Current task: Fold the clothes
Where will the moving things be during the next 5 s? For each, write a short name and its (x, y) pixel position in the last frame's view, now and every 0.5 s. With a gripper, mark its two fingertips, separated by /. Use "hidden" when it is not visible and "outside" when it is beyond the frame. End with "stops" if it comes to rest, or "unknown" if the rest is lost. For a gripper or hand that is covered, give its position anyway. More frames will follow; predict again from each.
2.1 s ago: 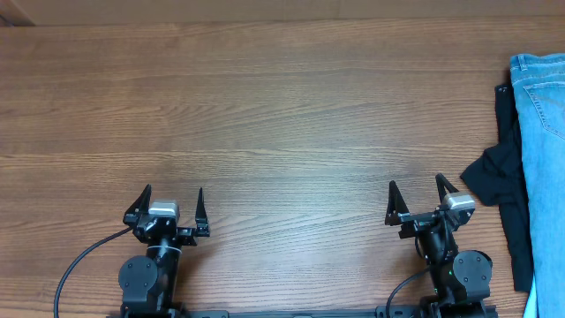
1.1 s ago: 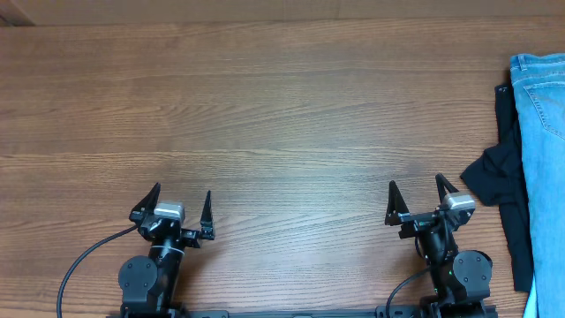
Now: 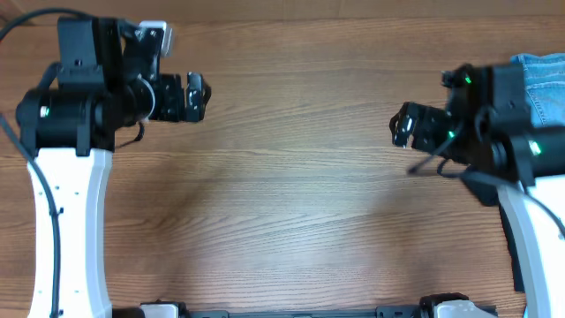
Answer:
blue jeans: (547, 168) (547, 168) (547, 168) (547, 168) (547, 168) (547, 168) (546, 165) (542, 161) (534, 160) (536, 161) (516, 155)
robot's left gripper: (160, 86)/(210, 89) (170, 84)/(218, 88) (171, 84)/(219, 86) (170, 80)/(218, 83) (170, 78)/(218, 81) (170, 76)/(218, 79) (170, 76)/(218, 79) (170, 75)/(218, 78) (169, 70)/(218, 74) stops
robot's right gripper: (393, 123)/(438, 134) (519, 81)/(546, 108) (517, 94)/(542, 120) (487, 89)/(515, 110) (510, 98)/(546, 118) (517, 102)/(551, 123) (529, 124)/(542, 134) (533, 91)/(536, 94) (559, 84)/(562, 86) outside outside

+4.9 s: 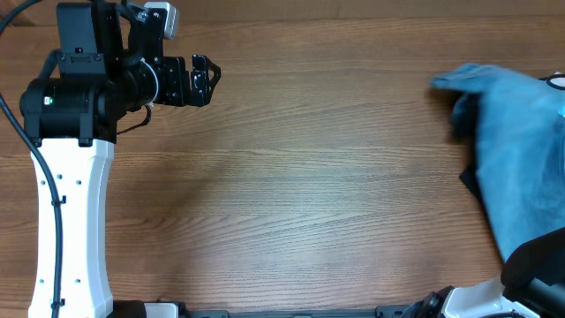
blue jeans: (523, 155) (499, 155) (499, 155) (497, 147) (492, 127) (349, 141) (296, 161) (296, 161) (310, 149) (325, 137) (340, 125)
robot's left gripper: (170, 67)/(219, 72) (170, 66)/(219, 70) (170, 65)/(219, 70) (172, 62)/(220, 67) (166, 56)/(214, 61) (54, 31)/(116, 24) (67, 53)/(126, 47) (123, 68)/(171, 66) (126, 70)/(173, 67) (128, 66)/(174, 64) (140, 70)/(184, 68)
robot's right gripper: outside (486, 72)/(518, 89) (487, 85)/(522, 102) (535, 69)/(535, 69) outside (289, 53)/(306, 45) (339, 71)/(379, 65) (275, 113)/(302, 93) (236, 121)/(255, 95) (277, 112)/(278, 111) (356, 81)/(384, 72)

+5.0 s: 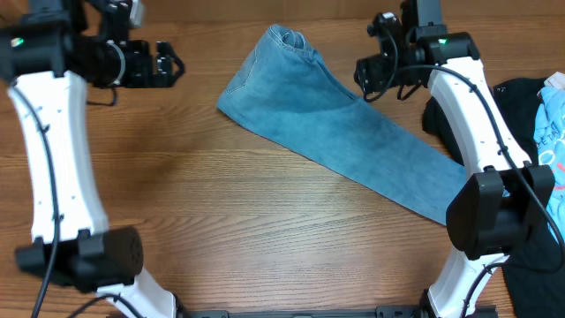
blue jeans: (340, 125) (340, 125) (338, 127) (305, 152) (276, 150) (274, 148) (272, 149) (273, 121) (279, 74) (278, 95) (274, 163)
robot's left gripper: (140, 70)/(184, 68) (186, 79)/(226, 80) (186, 79)/(226, 81) (179, 68)/(221, 73) (155, 56)/(204, 64) (155, 55)/(203, 63) (154, 50)/(203, 58) (154, 50)/(203, 58) (139, 52)/(188, 57) (10, 38)/(79, 30) (12, 38)/(81, 30)
robot's right gripper: (356, 81)/(384, 72) (373, 114)/(407, 120) (366, 133)/(401, 127) (334, 165)/(335, 165) (297, 193)/(297, 193) (337, 178)/(362, 177) (323, 233)/(336, 232) (365, 164)/(365, 164) outside (97, 117)/(97, 117) outside

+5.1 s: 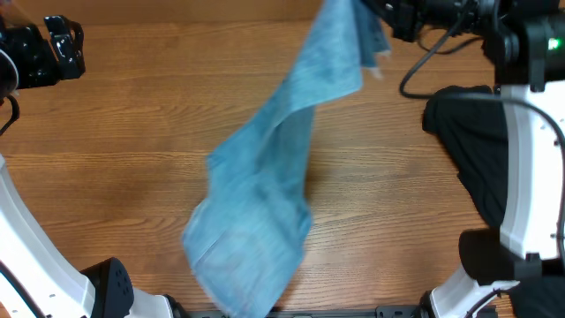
blue jeans: (274, 172) (338, 142) (321, 143) (304, 145) (285, 144) (266, 142) (246, 141) (204, 142) (181, 146) (197, 145) (240, 143)
robot's left gripper: (12, 37)/(80, 29) (85, 47)/(139, 45) (277, 157)/(279, 157) (271, 187)/(271, 187) (154, 147)/(155, 147) (128, 115)/(128, 115) (179, 142)/(179, 142) (93, 158)/(93, 158) (109, 118)/(110, 118) (86, 66)/(90, 65) (100, 68)/(108, 66)
robot's right gripper: outside (430, 7)/(430, 6) (436, 15)/(437, 15) (439, 17)/(439, 17) (425, 66)/(425, 66) (402, 86)/(442, 81) (404, 91)/(436, 96) (395, 113)/(424, 123) (373, 125)/(398, 138) (394, 131)/(395, 131) (439, 93)/(439, 93)

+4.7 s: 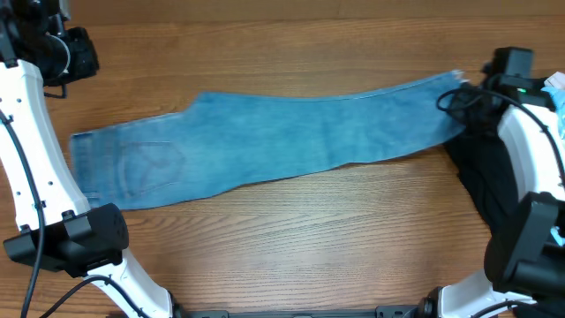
blue jeans: (252, 143) (230, 144) (205, 150) (192, 149) (191, 151) (198, 154) (198, 154) (198, 154) (199, 154) (206, 153) (190, 148)
robot's left gripper: (90, 64)/(99, 62) (87, 61)/(100, 57) (69, 59)/(93, 54) (62, 58)/(90, 51) (71, 57)/(98, 49) (73, 68)/(106, 59) (83, 114)/(121, 99) (88, 179)/(114, 153) (90, 185)/(111, 161) (123, 166)/(123, 166) (79, 121)/(80, 120)
robot's right gripper: (462, 111)/(462, 111) (339, 90)/(339, 90) (227, 151)/(227, 151) (181, 135)/(181, 135) (144, 144)/(144, 144) (176, 142)/(195, 132) (300, 132)/(326, 134) (303, 143)/(330, 142) stops

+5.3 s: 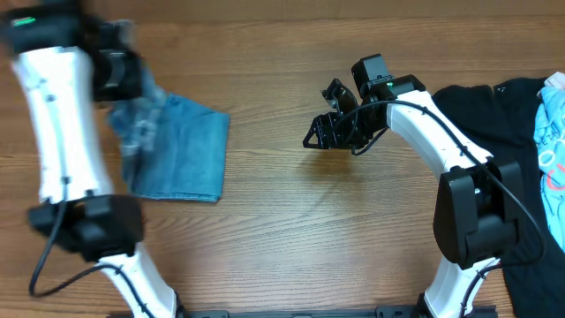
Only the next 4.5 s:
blue jeans: (169, 143) (192, 150) (192, 150) (192, 150) (137, 150) (95, 151) stops
robot's left gripper: (143, 93)/(145, 93) (167, 109)/(193, 112) (141, 135)/(172, 124) (157, 159)/(157, 159) (78, 166)/(79, 166) (43, 159)/(56, 148) (34, 91)/(75, 76) (111, 136)/(170, 135) (96, 216)/(160, 204) (99, 220)/(160, 207)
robot's right gripper: (305, 146)/(327, 146) (306, 149)/(328, 149) (306, 151)/(329, 151) (307, 153)/(330, 153) (307, 155)/(331, 156) (306, 154)/(331, 156) (324, 86)/(361, 77) (372, 94)/(420, 76) (372, 109)/(419, 93) (374, 109)/(421, 92)

